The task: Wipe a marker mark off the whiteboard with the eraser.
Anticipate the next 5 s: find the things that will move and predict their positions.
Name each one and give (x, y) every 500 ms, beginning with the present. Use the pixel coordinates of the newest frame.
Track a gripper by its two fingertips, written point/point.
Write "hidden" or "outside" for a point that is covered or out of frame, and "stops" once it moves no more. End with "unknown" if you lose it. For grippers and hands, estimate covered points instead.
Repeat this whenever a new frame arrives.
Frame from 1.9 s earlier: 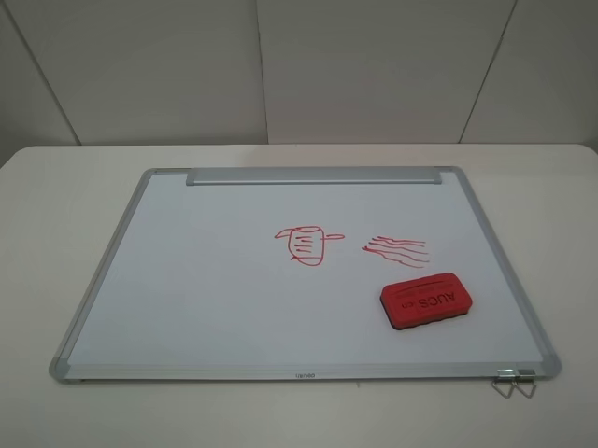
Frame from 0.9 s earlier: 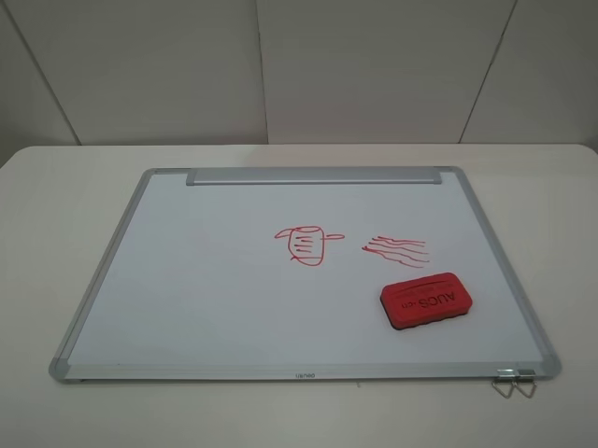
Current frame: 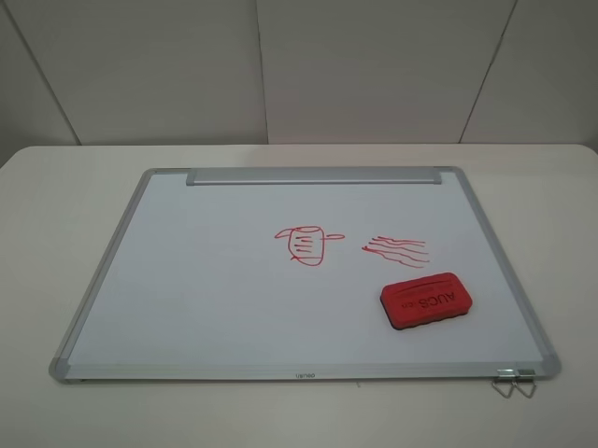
red whiteboard eraser: (426, 301) (426, 301) (426, 301) (426, 301) (426, 301) (426, 301) (426, 301) (426, 301) (426, 301) (423, 294) (374, 241)
black robot gripper: outside outside (515, 299)/(540, 261) (470, 307)/(471, 252) (438, 316)/(426, 257) (431, 320)/(414, 262) (433, 327)/(413, 270) (431, 330)/(411, 274) (431, 322)/(416, 282) (428, 314)/(414, 275) (367, 255)/(380, 224)

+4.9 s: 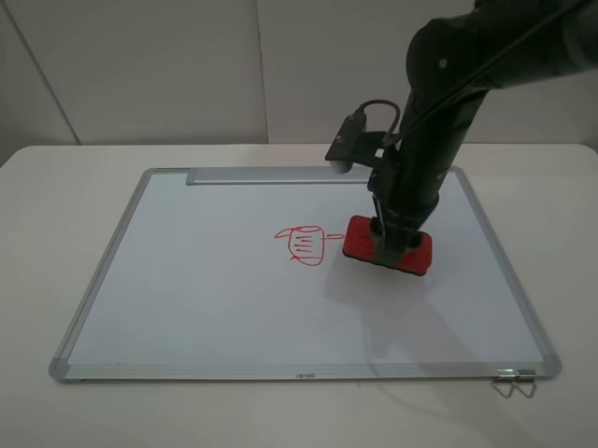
red whiteboard eraser: (388, 245) (330, 226) (294, 229) (277, 248) (282, 245) (308, 228) (332, 216) (323, 224) (285, 250) (262, 271) (289, 276)
black robot gripper: (383, 261)/(392, 229) (316, 236)/(342, 211) (276, 236)/(310, 215) (259, 256)/(294, 235) (264, 252)/(299, 232) (292, 234)/(326, 218) (315, 222)/(350, 207) (306, 231)/(339, 213) (268, 259)/(302, 238) (243, 281)/(278, 257) (270, 285)/(305, 263)

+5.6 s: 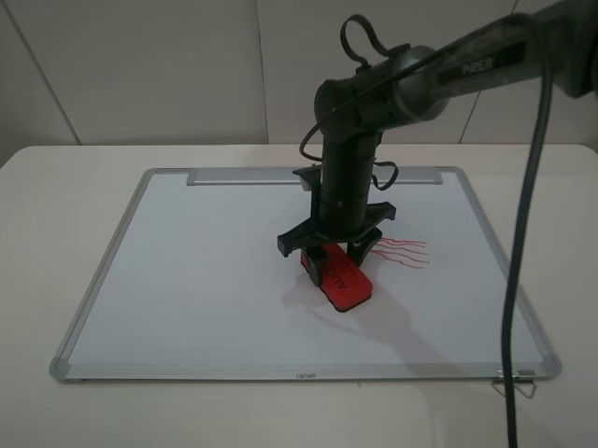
red whiteboard eraser: (336, 276) (344, 245) (419, 261) (483, 285) (500, 299) (488, 305) (482, 312) (477, 317) stops
black robot gripper: (317, 285)/(354, 265) (323, 253)/(363, 233) (395, 266)/(441, 250) (457, 287)/(507, 278) (474, 298)/(525, 293) (462, 304)/(513, 299) (454, 310)/(508, 306) (442, 316)/(508, 314) (463, 261)/(541, 264) (570, 236)/(596, 240) outside

